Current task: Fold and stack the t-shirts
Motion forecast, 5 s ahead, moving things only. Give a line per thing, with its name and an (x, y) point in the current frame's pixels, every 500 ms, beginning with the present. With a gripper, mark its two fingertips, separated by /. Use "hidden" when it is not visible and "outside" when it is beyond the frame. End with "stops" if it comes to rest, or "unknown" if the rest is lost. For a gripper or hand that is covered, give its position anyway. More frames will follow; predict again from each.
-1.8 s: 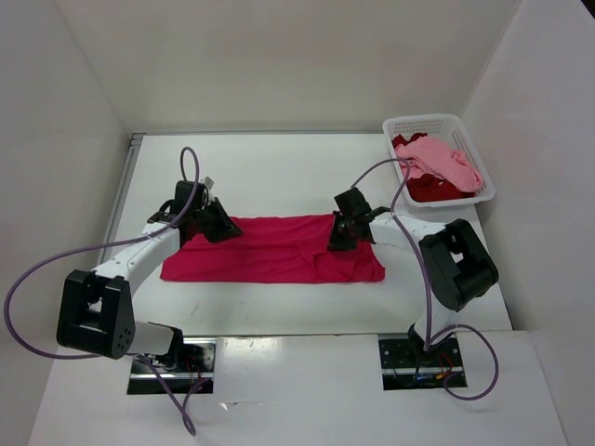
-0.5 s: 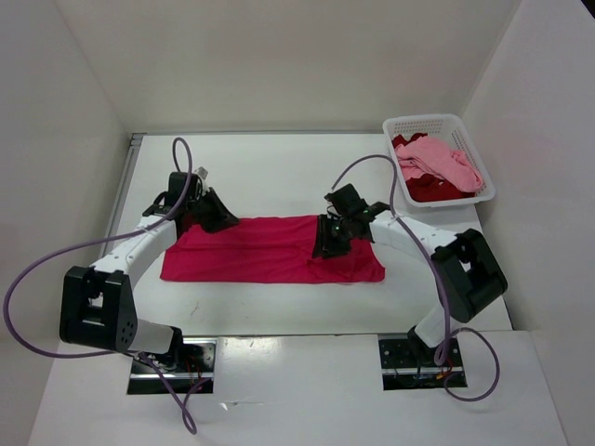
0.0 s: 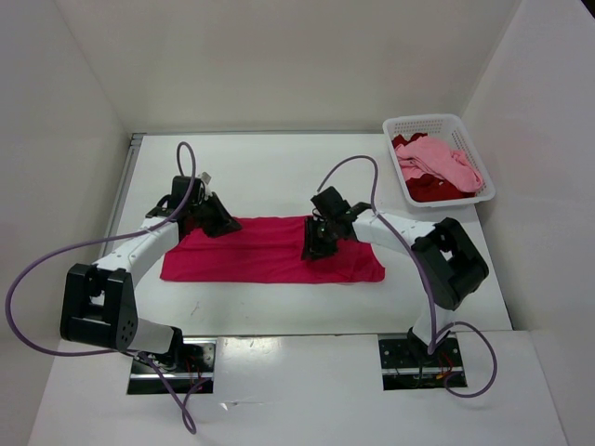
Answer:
magenta t-shirt: (274, 249) (274, 249) (274, 249) (274, 249) (257, 234) (249, 226) (248, 223) (246, 213) (247, 204) (247, 204) (271, 214)
robot's left gripper: (241, 227)/(241, 227) (242, 227)/(242, 227) (243, 226)/(243, 226) (211, 235)/(211, 235) (189, 243)/(189, 242) (209, 241)/(212, 238) (245, 224)/(246, 224) (264, 226)/(268, 225) (226, 220)/(235, 216) (195, 232)/(206, 223) (222, 242)/(228, 239)
robot's right gripper: (302, 258)/(310, 259) (296, 262)/(296, 262) (289, 265)/(289, 265) (341, 240)/(341, 240) (312, 191)/(312, 191) (290, 155)/(290, 155) (332, 231)/(332, 231) (304, 169)/(304, 169) (278, 214)/(291, 216) (235, 276)/(243, 278) (286, 282)/(286, 282)

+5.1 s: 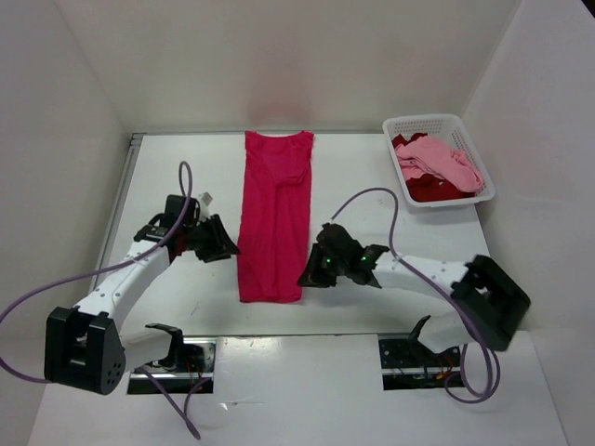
magenta t-shirt: (276, 216) (277, 216) (277, 216) (277, 221) (278, 210) (277, 204) (277, 202) (277, 202) (277, 202) (277, 202) (279, 216)
robot's left gripper: (231, 254)/(239, 251) (238, 294)/(250, 288) (242, 299)/(251, 293) (246, 291)/(246, 291) (250, 256)/(250, 256) (246, 206)/(246, 206) (242, 198)/(249, 193) (255, 247)/(258, 246) (250, 252)/(255, 250) (230, 241)/(239, 234) (239, 252)/(244, 249)
robot's right gripper: (298, 283)/(300, 283) (309, 300)/(322, 305) (304, 299)/(313, 302) (309, 302)/(309, 302) (320, 252)/(320, 252) (309, 204)/(309, 204) (310, 193)/(318, 196) (269, 226)/(269, 226) (280, 188)/(280, 188) (308, 228)/(310, 229) (306, 248)/(314, 251)

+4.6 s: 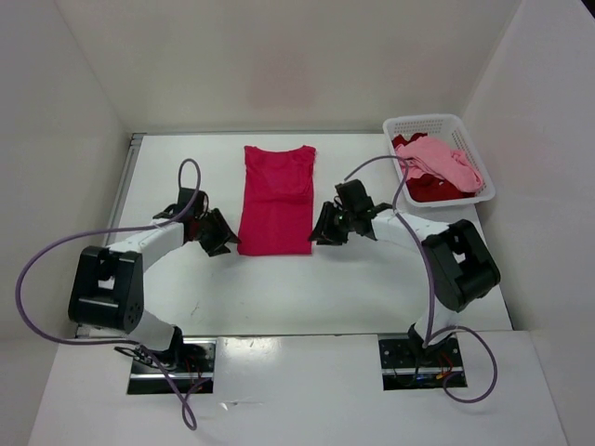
magenta t-shirt: (277, 202) (279, 220) (282, 238) (286, 238) (289, 230) (289, 229) (274, 223) (221, 201) (167, 179) (147, 171) (147, 171)
robot's left gripper: (231, 249)/(240, 242) (241, 251)/(243, 250) (239, 269)/(239, 269) (243, 223)/(243, 223) (252, 212)/(252, 212) (237, 219)/(253, 206) (263, 239)/(263, 239) (209, 171)/(209, 171) (170, 215)/(181, 193) (254, 222)/(263, 217) (274, 250)/(285, 247)
robot's right gripper: (309, 238)/(316, 241) (306, 249)/(311, 251) (308, 272)/(308, 272) (324, 221)/(324, 221) (321, 205)/(321, 205) (323, 203)/(323, 203) (318, 221)/(327, 225) (324, 231)/(335, 235) (324, 229)/(334, 233) (407, 151)/(411, 155) (411, 155)/(427, 166)

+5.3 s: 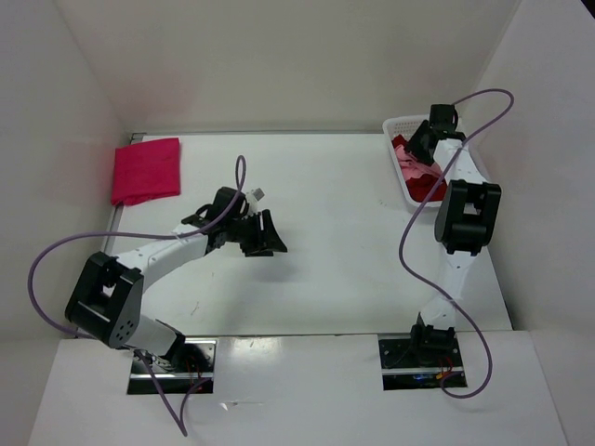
light pink t-shirt: (438, 164) (438, 164) (438, 164) (438, 164) (374, 159) (305, 154) (289, 261) (295, 270) (297, 238) (294, 220) (294, 220)
robot's left gripper: (274, 253)/(287, 249) (275, 252)/(288, 248) (276, 251)/(288, 247) (276, 251)/(288, 247) (276, 217)/(287, 212) (226, 202)/(235, 191) (207, 231)/(217, 218) (238, 263)/(259, 257) (259, 234)/(259, 234) (218, 207)/(231, 199) (184, 238)/(187, 233)
robot's right gripper: (407, 152)/(418, 159) (406, 152)/(406, 152) (400, 149)/(413, 157) (404, 156)/(404, 156) (440, 65)/(440, 65) (362, 14)/(362, 14) (344, 165)/(344, 165) (357, 191)/(366, 198) (334, 260)/(334, 260) (309, 262)/(312, 262) (306, 260)/(308, 260)

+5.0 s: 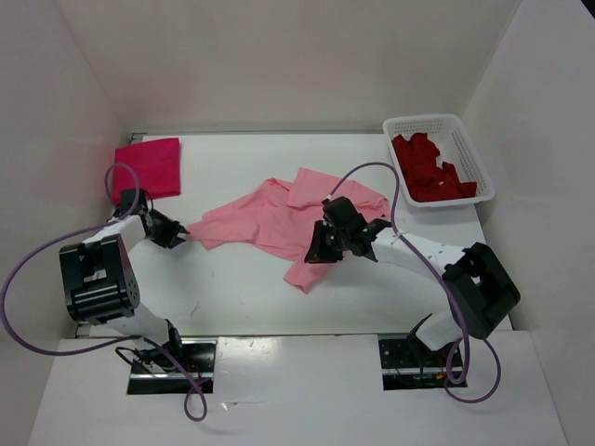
light pink t-shirt: (294, 220) (294, 220) (295, 220) (295, 220) (290, 201) (284, 193) (280, 210) (268, 187) (288, 135) (280, 176) (276, 195)
robot's left gripper: (184, 238)/(187, 233) (190, 235)/(190, 235) (192, 217)/(192, 217) (194, 218)/(194, 218) (208, 214)/(208, 214) (124, 87)/(124, 87) (125, 83)/(125, 83) (146, 104)/(146, 104) (126, 77)/(126, 77) (173, 223)/(173, 223) (172, 237)/(172, 237)
robot's right gripper: (306, 260)/(308, 260) (304, 260)/(310, 261) (279, 270)/(288, 269) (281, 277)/(288, 276) (288, 256)/(288, 256) (468, 83)/(468, 83) (395, 70)/(395, 70) (365, 53)/(365, 53) (401, 48)/(401, 48) (374, 232)/(374, 232) (374, 241)/(374, 241)

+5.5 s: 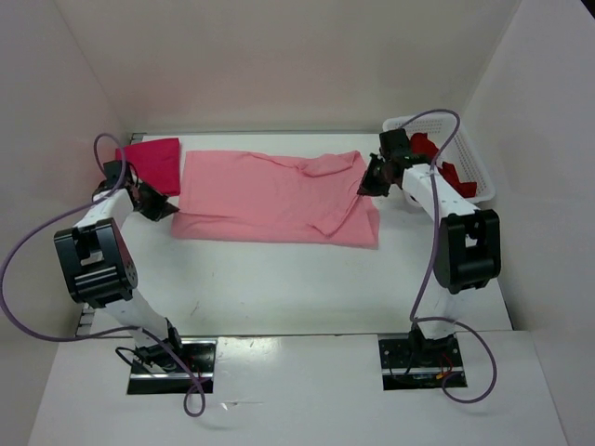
light pink t-shirt: (277, 197) (277, 194) (277, 194) (277, 194) (278, 197) (280, 212) (280, 225) stops
robot's left gripper: (177, 209)/(177, 209) (182, 206)/(182, 206) (168, 206)/(174, 198) (179, 236)/(183, 230) (182, 229)/(182, 229) (182, 259)/(182, 259) (172, 271)/(184, 245) (233, 239)/(233, 239) (238, 252)/(238, 252) (241, 248)/(241, 248) (225, 205)/(226, 205)
robot's right gripper: (360, 193)/(360, 193) (369, 182)/(369, 182) (373, 191)/(373, 191) (369, 233)/(377, 238) (375, 231)/(375, 231) (381, 245)/(381, 245) (384, 238)/(395, 249) (346, 254)/(346, 254) (333, 247)/(333, 247) (316, 198)/(316, 198) (336, 178)/(338, 179)

